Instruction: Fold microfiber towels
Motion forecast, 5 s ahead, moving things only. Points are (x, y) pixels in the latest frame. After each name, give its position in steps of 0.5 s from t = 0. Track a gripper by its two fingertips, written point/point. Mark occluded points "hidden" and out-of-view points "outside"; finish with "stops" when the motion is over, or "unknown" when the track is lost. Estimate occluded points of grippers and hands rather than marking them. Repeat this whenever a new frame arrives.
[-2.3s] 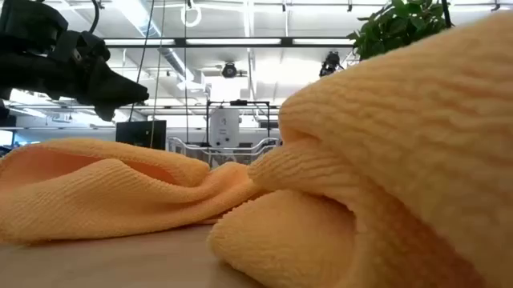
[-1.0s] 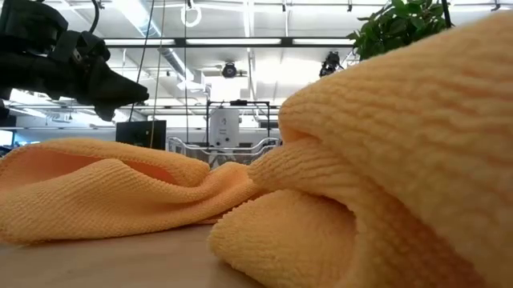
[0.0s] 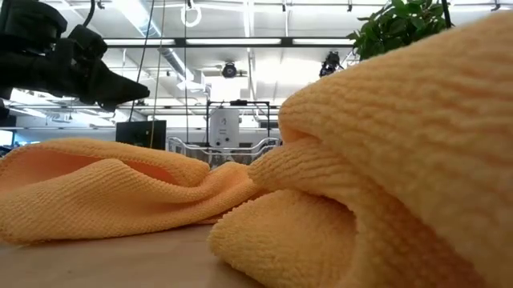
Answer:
orange microfiber towel: (128, 194) (128, 194) (128, 194) (128, 194) (128, 194) (128, 194) (128, 194) (111, 189) (67, 177) (52, 173) (56, 173)
robot's left gripper: (151, 95)/(148, 92) (148, 104)/(148, 94) (151, 104)/(152, 94) (166, 41)/(166, 40) (107, 71)/(106, 70) (132, 72)/(130, 62) (253, 25)/(253, 23) (193, 204)/(193, 204) (47, 194)/(46, 195) (61, 67)/(60, 67) (283, 109)/(283, 108)
robot's right gripper: (385, 138)/(385, 139) (385, 138)/(385, 139) (377, 127)/(377, 128) (362, 90)/(363, 92) (360, 76)/(360, 78) (388, 66)/(387, 69) (473, 32)/(468, 37) (506, 14)/(500, 20) (443, 26)/(440, 31) (395, 44)/(395, 48) (396, 44)/(396, 48)

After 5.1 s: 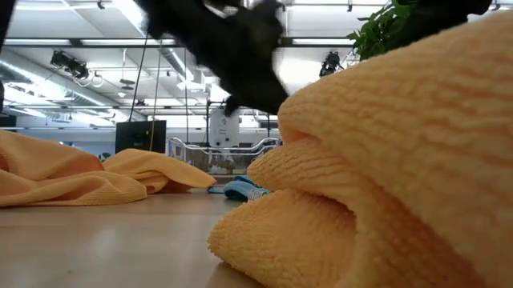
orange microfiber towel: (56, 173) (56, 173) (43, 172) (38, 172) (38, 172) (38, 172) (38, 172) (38, 172) (38, 172) (38, 172) (24, 170)
orange microfiber towel: (151, 171) (148, 171) (108, 170) (92, 170) (91, 170) (91, 170) (91, 170) (91, 170) (91, 170) (91, 170) hidden
orange microfiber towel: (389, 170) (389, 170) (389, 170) (389, 170) (389, 170) (389, 170) (389, 170) (387, 171) (383, 173) (380, 175) (210, 182)
blue microfiber towel: (265, 189) (221, 188) (161, 187) (137, 188) (135, 188) (135, 188) (135, 188) (135, 188) (135, 188) (135, 188) hidden
robot's left gripper: (304, 121)/(304, 121) (276, 198)/(276, 198) (95, 192)/(95, 193) (158, 111)/(158, 111) (337, 103)/(337, 103) (464, 141)/(464, 141) (432, 200)/(432, 200) (347, 118)/(347, 118) (314, 104)/(314, 104) (320, 187)/(320, 187) (40, 211)/(40, 211)
robot's right gripper: (402, 42)/(402, 46) (450, 25)/(448, 31) (431, 38)/(429, 42) (410, 46)/(410, 50) (421, 11)/(421, 15) outside outside outside (410, 4)/(410, 8) (393, 24)/(394, 28) (391, 28)/(391, 31)

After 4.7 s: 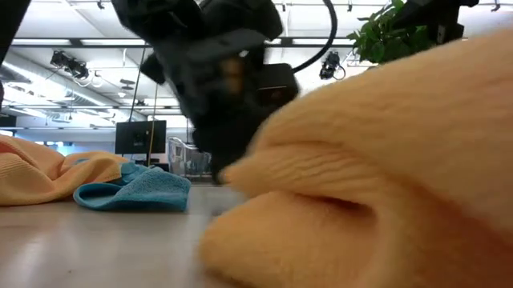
orange microfiber towel: (38, 172) (24, 170) hidden hidden hidden hidden hidden hidden hidden hidden hidden
orange microfiber towel: (378, 176) (135, 182) (22, 182) stops
blue microfiber towel: (135, 188) hidden (104, 174) (104, 174) (104, 174) (104, 174) (104, 174) (104, 174) (104, 174) hidden hidden
pink microfiber towel: hidden (476, 220) (476, 220) (476, 220) (476, 220) (473, 220) (453, 164) (298, 170) (167, 174) (134, 173) (135, 175)
robot's left gripper: (261, 219)/(261, 219) outside (64, 40)/(64, 39) (347, 72)/(347, 64) (479, 141)/(495, 116) (495, 235)/(507, 241) (380, 136)/(380, 135) (206, 88)/(206, 88) (75, 103)/(74, 102) (69, 23)/outside (235, 72)/(236, 54)
robot's right gripper: (391, 27)/(392, 30) (391, 28)/(391, 31) (391, 28)/(391, 31) (398, 25)/(398, 28) (403, 31)/(403, 35) (405, 35)/(405, 38) (406, 36)/(405, 39) (399, 35)/(399, 38) (370, 53)/(370, 55) (424, 113)/(426, 114) (463, 124)/(464, 125)

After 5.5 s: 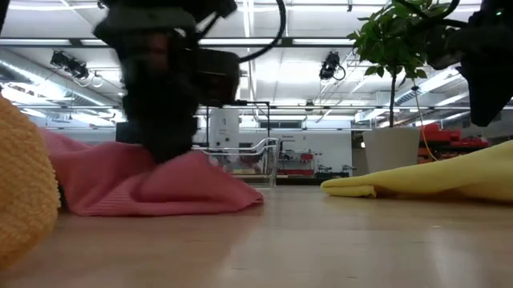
pink microfiber towel: (136, 178) (73, 185) (69, 191) stops
yellow microfiber towel: (439, 178) (439, 178) (439, 178) (439, 178) (442, 161) (446, 134) (446, 130) (446, 130) (431, 124) (358, 96) (303, 84)
robot's left gripper: (182, 189)/(182, 188) outside (147, 40)/(146, 1) (236, 79)/(247, 57) (311, 69)/(321, 52) (368, 52)/(372, 40) (399, 94)/(401, 89) (358, 144)/(358, 143) (356, 159)/(356, 158) (301, 12)/(301, 11) (245, 13)/(245, 13)
robot's right gripper: (478, 125)/(483, 127) (475, 128)/(485, 131) outside outside (511, 107)/(511, 107) (499, 1)/(499, 1) (498, 0)/(498, 0) outside outside outside (383, 7)/(383, 7)

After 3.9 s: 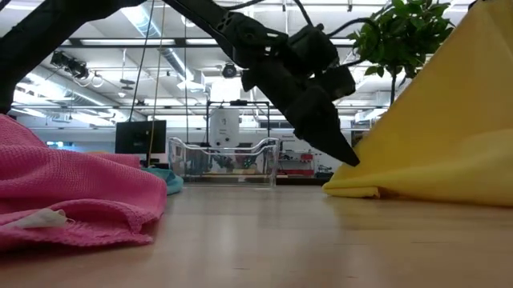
yellow microfiber towel: (446, 130) (373, 102) (300, 74) (315, 127) (330, 180) (338, 205) (340, 206) (340, 206) (340, 206) (338, 204) (327, 176)
robot's left gripper: (357, 162)/(357, 161) (312, 49)/(312, 49) (254, 5)/(254, 5) (270, 96)/(270, 96) (242, 91)/(238, 63) (182, 110)/(129, 101) (188, 172)/(153, 183) (190, 180)/(157, 191) (196, 197)/(158, 212) (201, 177)/(184, 184) (168, 151)/(166, 151)

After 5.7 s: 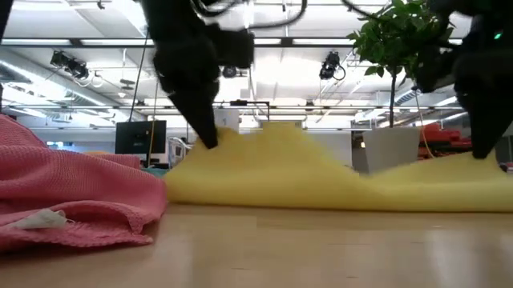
yellow microfiber towel: (333, 178) (340, 186) (342, 190) (343, 192) (344, 192) (349, 192) (355, 191) (357, 191) (358, 192) (354, 193) (348, 194)
robot's left gripper: (215, 149)/(215, 150) (224, 157)/(224, 158) (209, 170)/(212, 173) (222, 129)/(224, 127) (240, 164)/(241, 164) (224, 189)/(224, 189) (258, 118)/(259, 117) (259, 143)/(259, 143) (227, 181)/(228, 181) (201, 199)/(201, 199) (261, 135)/(261, 135)
robot's right gripper: (481, 159)/(481, 159) (473, 175)/(473, 175) (468, 178)/(470, 177) (445, 141)/(456, 144) (474, 186)/(474, 186) (483, 200)/(483, 200) (466, 158)/(466, 158) (495, 157)/(495, 157) outside outside (501, 159)/(501, 159)

